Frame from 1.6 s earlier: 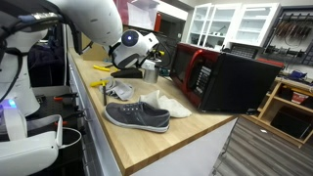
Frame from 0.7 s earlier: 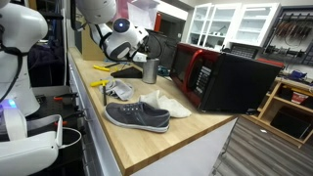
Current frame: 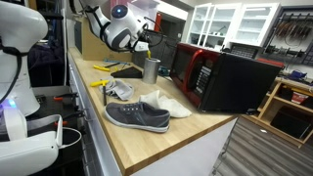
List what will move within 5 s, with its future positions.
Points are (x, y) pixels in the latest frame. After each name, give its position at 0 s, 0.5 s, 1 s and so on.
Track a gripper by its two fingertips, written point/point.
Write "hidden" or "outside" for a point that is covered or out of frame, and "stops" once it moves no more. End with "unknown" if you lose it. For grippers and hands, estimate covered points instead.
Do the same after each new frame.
gripper: (148, 44)/(136, 46) (150, 34)/(137, 37) (144, 35)/(132, 38) (136, 39)/(125, 44) (139, 42)/(129, 47) (142, 41)/(131, 45) (139, 35)/(126, 37) (140, 34)/(126, 35) (147, 36)/(134, 38) (147, 38)/(134, 39) (147, 42)/(134, 42)

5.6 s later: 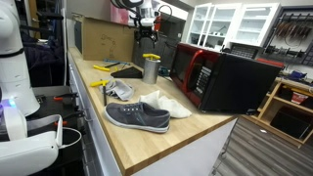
yellow T-handle hex key: (151, 66) (151, 66) (151, 66) (151, 66) (151, 66) (152, 66) (152, 65) (152, 57) (151, 47) (151, 36) (144, 36)
gripper: (154, 48)/(141, 48) (156, 51)/(145, 51) (157, 50)/(147, 49) (156, 54)/(148, 52) (157, 56)/(149, 54) (154, 58)/(151, 57) (153, 58)/(151, 58) (154, 54)/(152, 54) (153, 43)/(151, 43) (150, 29)/(148, 29) (143, 21)/(140, 22)

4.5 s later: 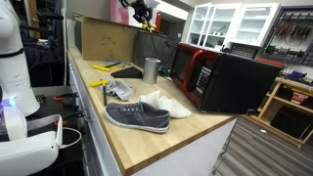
yellow T-handle hex key: (151, 35) (143, 37) (135, 39) (130, 45) (128, 50) (126, 50) (126, 50) (133, 50) (135, 52) stops
gripper: (150, 28)/(148, 28) (142, 22)/(139, 22) (138, 31)/(135, 30) (132, 38)/(129, 37) (131, 43)/(128, 42) (128, 43)/(125, 42) (128, 42)/(125, 41) (136, 42)/(133, 42) (137, 45)/(134, 44) stops

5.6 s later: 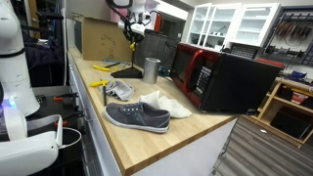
gripper: (135, 47)/(132, 46) (135, 48)/(132, 47) (135, 48)/(132, 47) (136, 49)/(133, 48) (135, 50)/(132, 49) (133, 51)/(126, 49) (133, 51)/(120, 49) (141, 44)/(129, 47) (138, 40)/(127, 44) (122, 45)/(112, 45) (124, 51)/(121, 51)

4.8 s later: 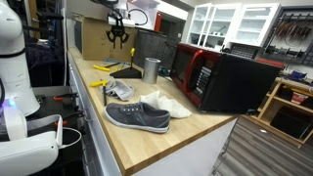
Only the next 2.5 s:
gripper: (121, 48)/(115, 48) (128, 54)/(128, 54) (132, 54)/(132, 54) (134, 53)/(134, 53) (128, 52)/(127, 52) (125, 52)/(120, 52)

